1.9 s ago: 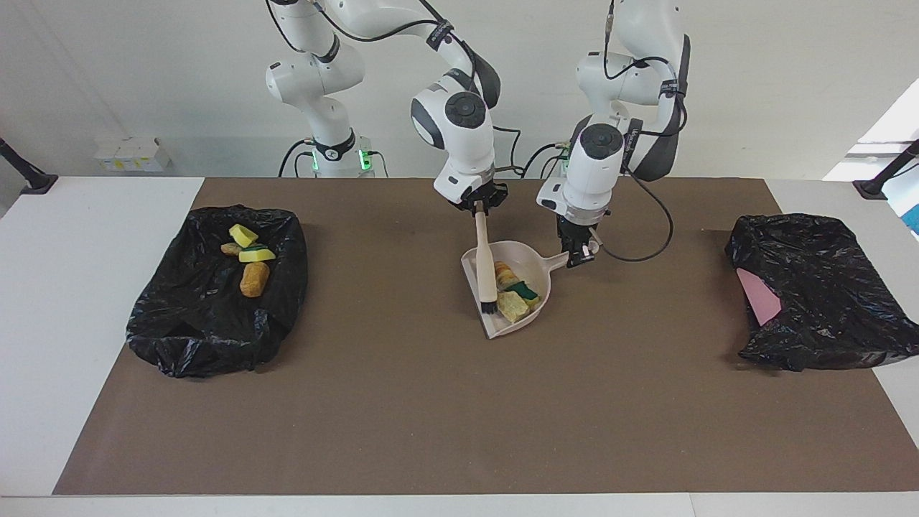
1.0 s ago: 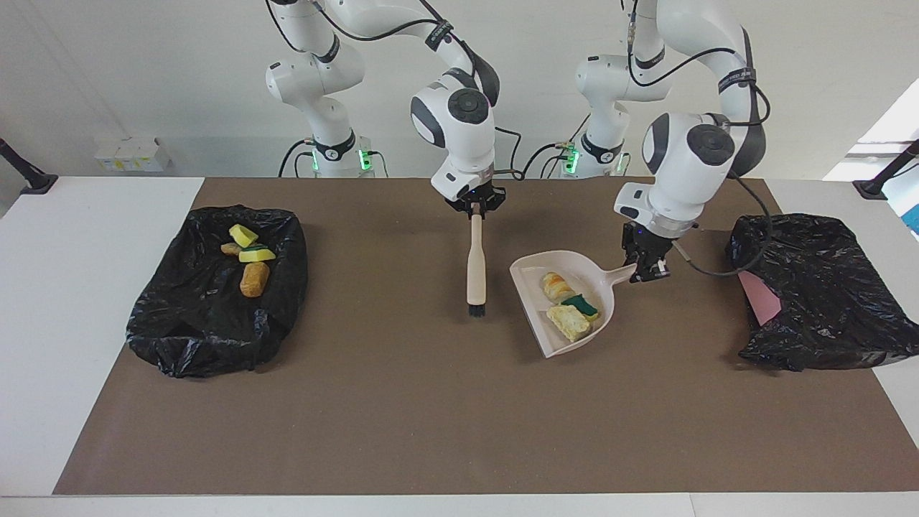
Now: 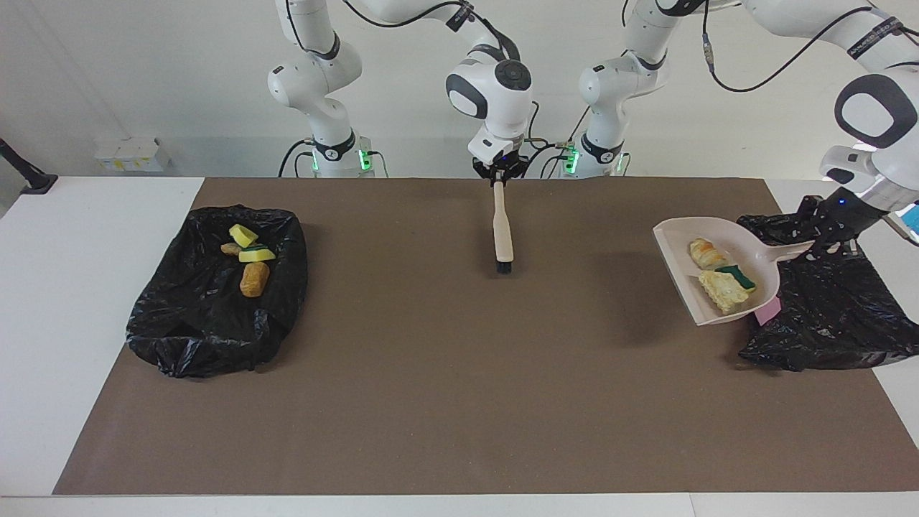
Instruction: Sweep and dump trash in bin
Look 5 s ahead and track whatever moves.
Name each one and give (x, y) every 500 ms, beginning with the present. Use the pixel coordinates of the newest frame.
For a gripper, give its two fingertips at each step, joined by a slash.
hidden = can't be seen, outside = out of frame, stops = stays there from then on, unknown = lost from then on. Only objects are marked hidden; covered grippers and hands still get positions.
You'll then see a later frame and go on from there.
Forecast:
beige hand brush: (501, 224) (500, 216) (491, 210) stops
pale pink dustpan: (719, 269) (793, 250) (841, 255) (866, 262) (867, 253) (861, 244) (834, 251) (788, 258) (723, 265) (664, 269) (644, 276)
small bread roll: (705, 254) (777, 236) (824, 241) (823, 260) (791, 274) (791, 274) (791, 274) hidden (791, 274) stops
yellowish pastry wedge: (721, 290) (791, 269) (838, 275) (845, 297) (819, 310) (810, 313) stops
green and yellow sponge: (735, 279) (808, 260) (857, 261) (869, 271) (843, 283) (834, 296) hidden (821, 293) stops
robot's left gripper: (791, 248)/(798, 261) (871, 232)/(879, 243) outside outside outside outside (914, 187)/outside (849, 194)/(865, 203) (773, 199)/(788, 208) (701, 200)/(716, 206) (656, 202)/(672, 207)
robot's right gripper: (493, 186)/(503, 186) (492, 179)/(501, 179) (482, 172)/(491, 172) (477, 173)/(487, 173) (476, 179)/(487, 178) (471, 188)/(497, 188) (439, 219)/(476, 221) (356, 223)/(401, 228) (309, 198)/(359, 201) (302, 200)/(352, 204) (289, 199)/(339, 204)

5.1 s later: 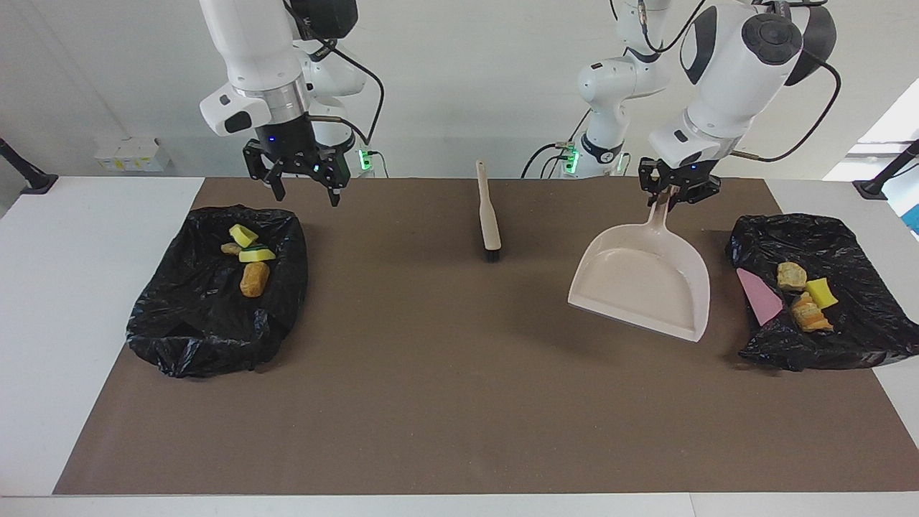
pale pink dustpan: (642, 277) (611, 299) (562, 328) (522, 341) (516, 336) stops
robot's left gripper: (651, 204)/(666, 208) (615, 226)/(631, 229) (554, 259)/(568, 261) (509, 281)/(522, 281) (497, 278)/(531, 277) (533, 284)/(574, 278) (608, 278)/(651, 273) (676, 260)/(721, 253) (687, 250)/(734, 245) (686, 240)/(733, 236) (687, 237)/(737, 235)
robot's right gripper: (281, 197)/(331, 202) (245, 178)/(296, 184) (246, 181)/(296, 186) (237, 183)/(288, 186) stops

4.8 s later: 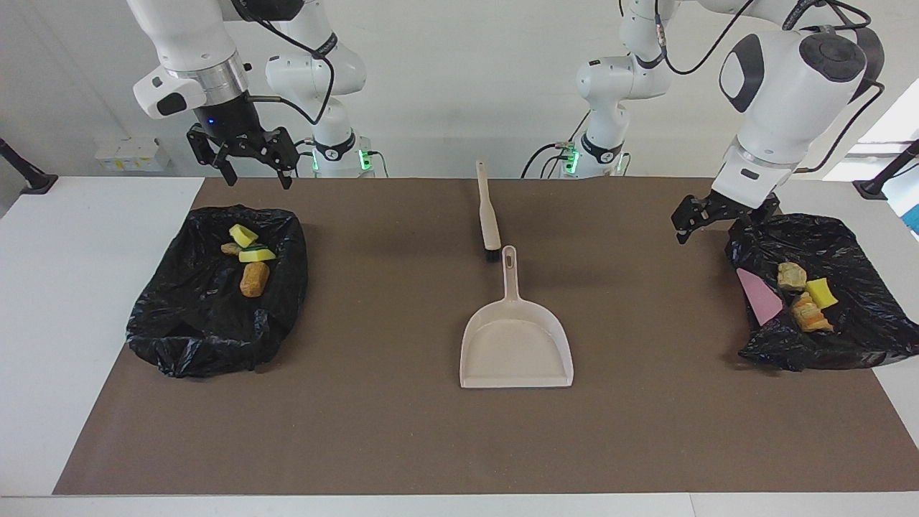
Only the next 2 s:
robot's left gripper: (684, 240)/(732, 236) (697, 226)/(748, 225) (699, 218)/(750, 219) (692, 217)/(743, 219) (691, 216)/(742, 218)

